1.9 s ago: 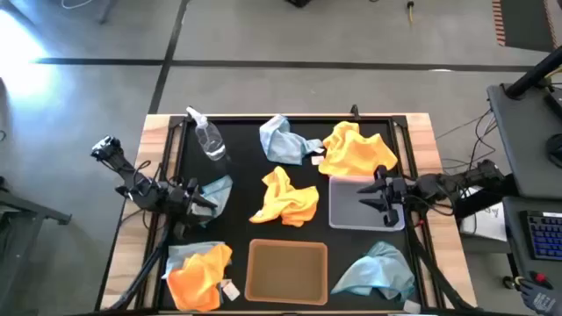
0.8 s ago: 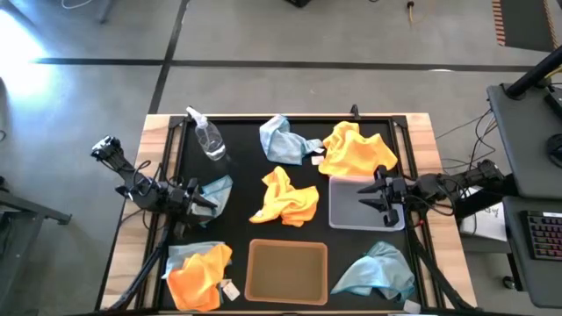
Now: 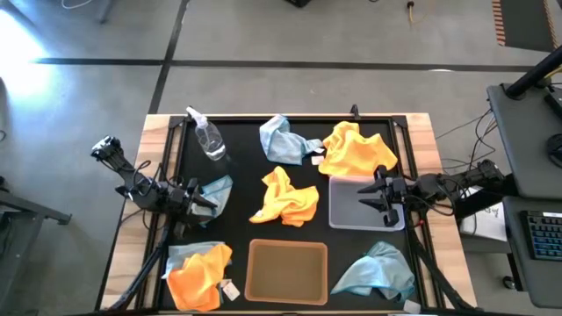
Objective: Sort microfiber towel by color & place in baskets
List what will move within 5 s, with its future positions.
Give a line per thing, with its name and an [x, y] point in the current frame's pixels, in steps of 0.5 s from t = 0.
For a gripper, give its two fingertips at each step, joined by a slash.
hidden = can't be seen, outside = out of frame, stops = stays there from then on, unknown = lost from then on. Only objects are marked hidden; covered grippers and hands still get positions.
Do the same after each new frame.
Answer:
robot's left gripper: [216, 207]/[213, 217] [216, 207]/[213, 217] [216, 207]/[213, 217] [216, 207]/[213, 217] [216, 207]/[213, 217] [216, 207]/[213, 217] [216, 201]/[214, 211] [202, 163]/[207, 169] [206, 167]/[208, 173] [205, 167]/[204, 170] [185, 148]/[182, 153]
robot's right gripper: [357, 202]/[355, 195] [357, 202]/[355, 195] [357, 202]/[355, 195] [357, 201]/[355, 194] [357, 201]/[355, 195] [357, 200]/[355, 195] [356, 195]/[355, 191] [357, 179]/[357, 176] [358, 178]/[358, 175] [362, 172]/[361, 170] [372, 159]/[373, 155]

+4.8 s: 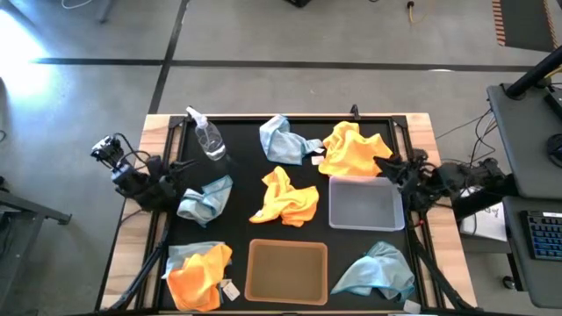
robot's left gripper: [196, 158]/[195, 161] [169, 131]/[168, 139] [171, 122]/[173, 133] [183, 128]/[190, 135] [217, 146]/[223, 156] [234, 144]/[240, 155] [240, 145]/[247, 155] [237, 136]/[244, 146] stops
robot's right gripper: [370, 163]/[369, 160] [377, 151]/[378, 146] [391, 144]/[394, 139] [390, 142]/[394, 137] [382, 138]/[388, 134] [377, 135]/[381, 129] [366, 127]/[371, 123] [356, 135]/[360, 130] [354, 149]/[358, 144] [354, 155]/[358, 151] [355, 152]/[355, 152]

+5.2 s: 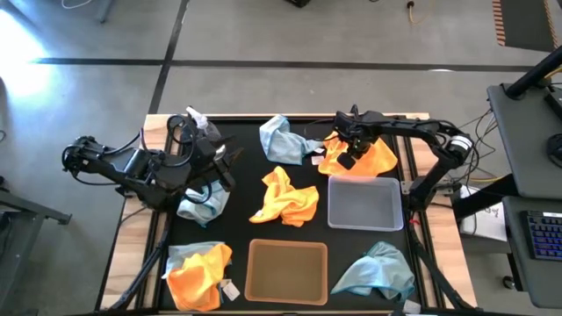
orange microfiber towel: [364, 154] [362, 154] [351, 149] [345, 138] [348, 156] [351, 184] [377, 193] [354, 206] [355, 206] [354, 199] [354, 199]
robot's left gripper: [234, 134]/[242, 144] [234, 134]/[242, 144] [234, 134]/[242, 144] [234, 134]/[242, 145] [232, 133]/[239, 143] [225, 128]/[232, 138] [221, 126]/[229, 136] stops
robot's right gripper: [355, 153]/[355, 153] [353, 145]/[353, 145] [360, 129]/[360, 129] [358, 111]/[358, 111] [360, 133]/[360, 133] [365, 167]/[365, 167] [377, 179]/[377, 179] [371, 185]/[371, 185] [367, 192]/[371, 188] [364, 169]/[369, 164] [355, 152]/[361, 147]

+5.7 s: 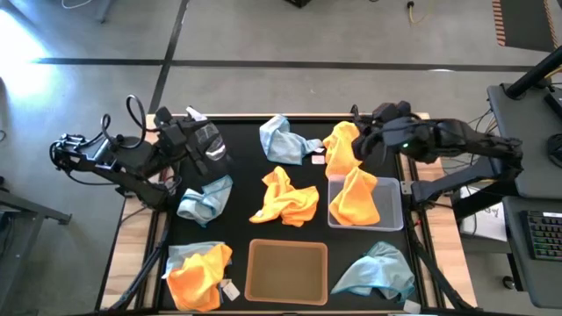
robot's right gripper: [354, 122]/[360, 117] [365, 104]/[372, 99] [357, 91]/[363, 88] [344, 95]/[349, 92] [336, 123]/[341, 120] [342, 142]/[346, 138] [342, 153]/[345, 149] [340, 158]/[343, 155] [339, 159]/[341, 156] [340, 157]/[340, 157] [339, 142]/[339, 142]

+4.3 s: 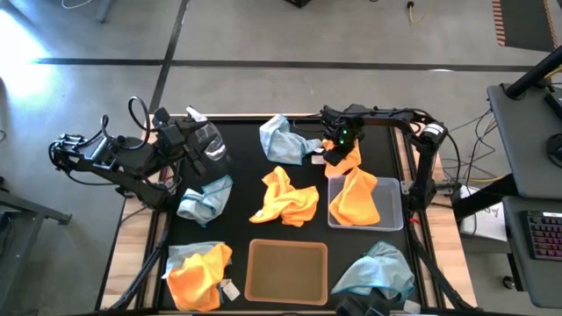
orange microfiber towel: [342, 151] [338, 145] [336, 135] [338, 117] [342, 99] [343, 97] [346, 115] [355, 134] [368, 149] [380, 164] [379, 174]
robot's right gripper: [340, 158]/[340, 157] [339, 151]/[339, 151] [342, 132]/[342, 132] [346, 116]/[346, 116] [352, 95]/[352, 95] [356, 89]/[356, 89] [357, 107]/[357, 106] [376, 124]/[376, 124] [392, 138]/[392, 138] [386, 157]/[386, 157] [380, 174]/[380, 174]

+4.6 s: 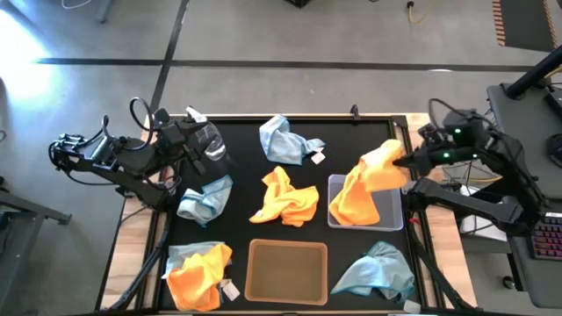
orange microfiber towel: [383, 167] [378, 176] [374, 186] [369, 189] stops
robot's left gripper: [209, 122]/[216, 132] [209, 122]/[216, 132] [209, 122]/[216, 132] [209, 122]/[216, 132] [209, 122]/[216, 132] [209, 122]/[216, 132] [208, 123]/[216, 134] [208, 123]/[215, 134] [207, 123]/[214, 133] [201, 121]/[209, 132] [194, 118]/[201, 129]
robot's right gripper: [385, 160]/[385, 160] [379, 177]/[380, 177] [379, 189]/[379, 189] [374, 185]/[375, 184] [366, 191]/[370, 188] [349, 152]/[352, 147] [329, 124]/[329, 117] [318, 116]/[321, 111] [311, 121]/[314, 116] [303, 136]/[306, 131] [293, 143]/[298, 138]

